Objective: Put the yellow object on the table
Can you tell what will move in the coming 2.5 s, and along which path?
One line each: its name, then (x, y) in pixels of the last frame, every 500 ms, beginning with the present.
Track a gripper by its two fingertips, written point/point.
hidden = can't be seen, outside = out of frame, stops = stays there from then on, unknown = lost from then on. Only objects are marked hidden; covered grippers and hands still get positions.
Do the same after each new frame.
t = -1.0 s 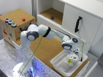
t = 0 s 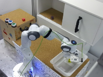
gripper: (74, 59)/(67, 58) (73, 60)/(68, 59) (73, 58)/(71, 58) (72, 51)/(70, 50) (68, 45)/(65, 44) (63, 45)/(61, 44)

